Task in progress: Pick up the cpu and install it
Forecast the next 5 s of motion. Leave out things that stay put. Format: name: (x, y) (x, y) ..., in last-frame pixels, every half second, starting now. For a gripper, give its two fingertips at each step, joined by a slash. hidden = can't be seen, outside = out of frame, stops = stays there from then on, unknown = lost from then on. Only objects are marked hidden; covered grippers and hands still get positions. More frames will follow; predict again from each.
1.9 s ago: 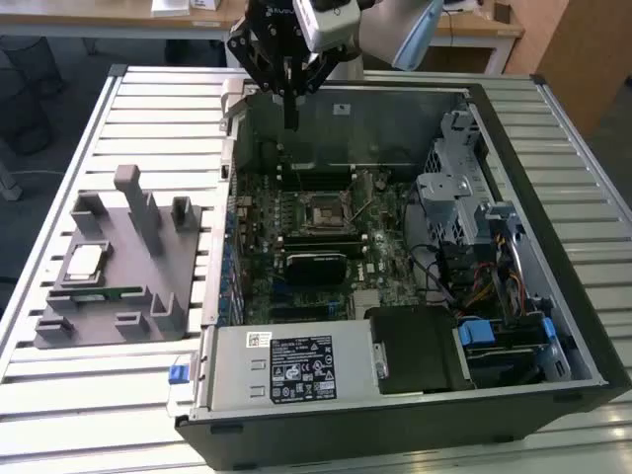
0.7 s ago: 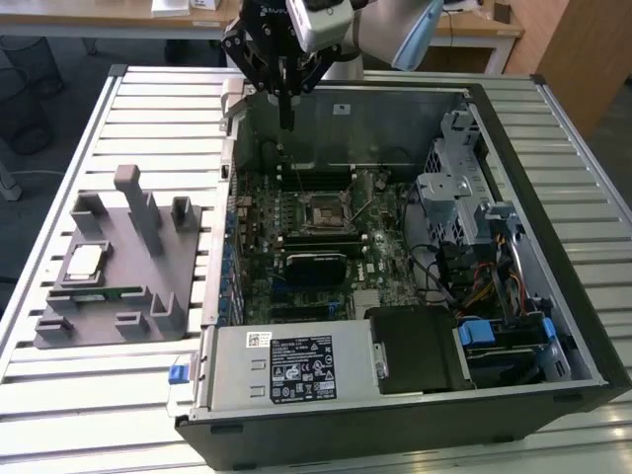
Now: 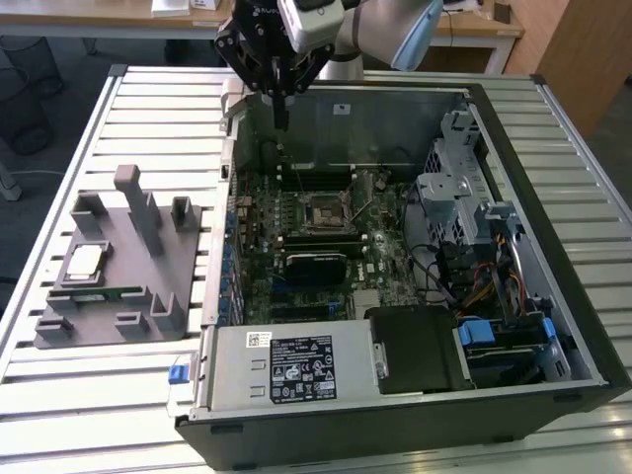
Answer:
black robot gripper: (280, 127)/(283, 129) (270, 127)/(274, 129) (262, 128)/(266, 129) (258, 128)/(262, 130) (255, 128)/(259, 130) (252, 128)/(256, 130) (248, 128)/(252, 130) (243, 129)/(247, 130) (237, 129)/(241, 131) (231, 129)/(236, 131) (226, 129)/(230, 131)

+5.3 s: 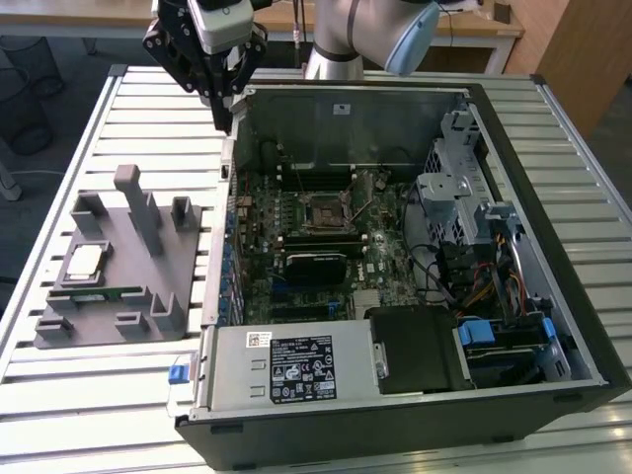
black robot gripper: (222, 129)/(227, 131) (219, 129)/(224, 131) (216, 129)/(221, 131) (213, 129)/(218, 131) (210, 129)/(215, 131) (207, 129)/(212, 131) (204, 129)/(209, 131) (201, 129)/(206, 131) (197, 129)/(203, 131) (194, 129)/(200, 131) (191, 129)/(197, 131)

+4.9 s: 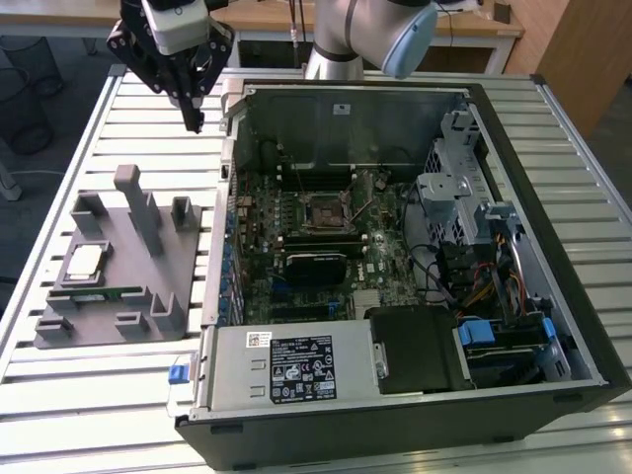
black robot gripper: (192, 129)/(197, 131) (188, 130)/(194, 132) (185, 130)/(191, 132) (181, 130)/(187, 132) (176, 130)/(182, 132) (172, 130)/(178, 132) (167, 130)/(173, 132) (163, 130)/(169, 132) (160, 131)/(166, 133) (156, 131)/(163, 133) (153, 131)/(160, 133)

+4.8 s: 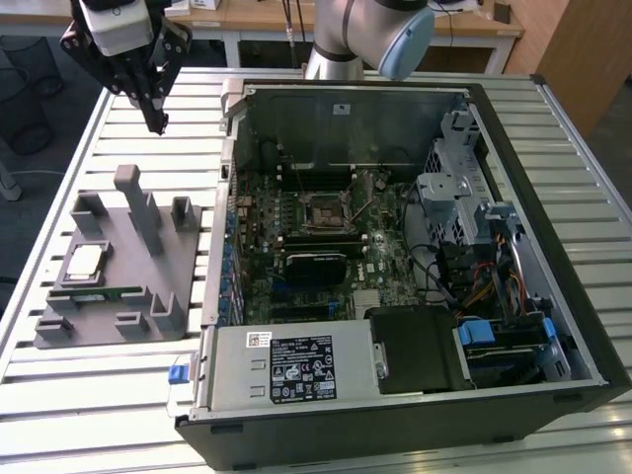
black robot gripper: (154, 131)/(161, 133) (151, 131)/(158, 133) (148, 131)/(155, 133) (144, 131)/(151, 133) (141, 131)/(147, 133) (137, 131)/(144, 133) (133, 132)/(140, 134) (128, 132)/(135, 134) (125, 132)/(132, 134) (121, 132)/(128, 134) (117, 133)/(124, 135)

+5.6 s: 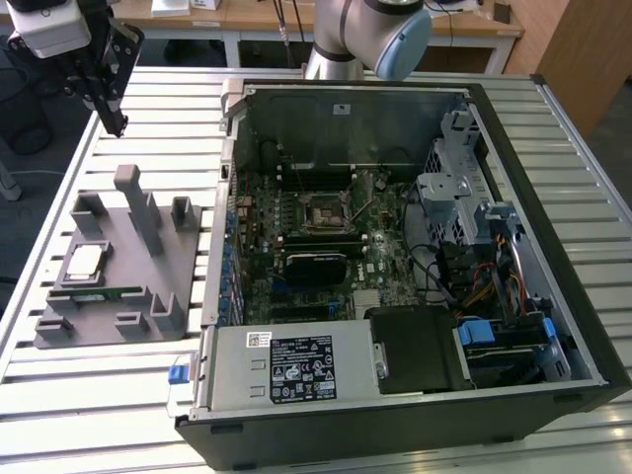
black robot gripper: (112, 133)/(120, 135) (104, 134)/(112, 136) (96, 134)/(104, 136) (87, 134)/(95, 136) (76, 135)/(84, 137) (65, 135)/(73, 137) (53, 136)/(62, 138) (43, 136)/(52, 138) (34, 137)/(43, 139) (26, 138)/(35, 140) (20, 138)/(30, 140)

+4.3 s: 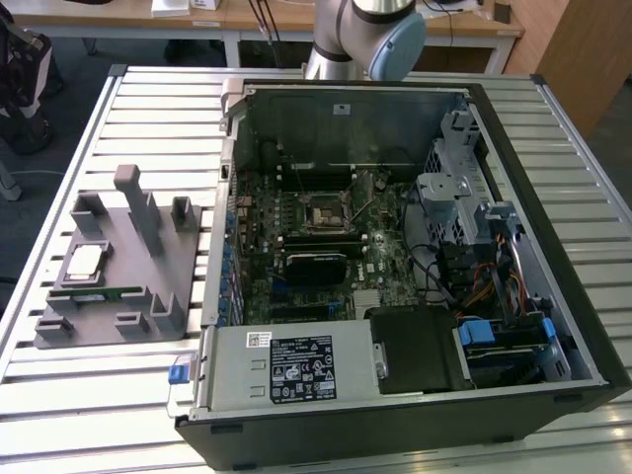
black robot gripper: (29, 137)/(38, 139) (22, 138)/(32, 140) (16, 139)/(26, 141) (9, 139)/(19, 141) (9, 144)/(19, 146) (10, 149)/(19, 151) (10, 154)/(19, 155) (11, 159)/(20, 160) (16, 165)/(24, 166) (27, 171)/(35, 172) (38, 176)/(44, 176)

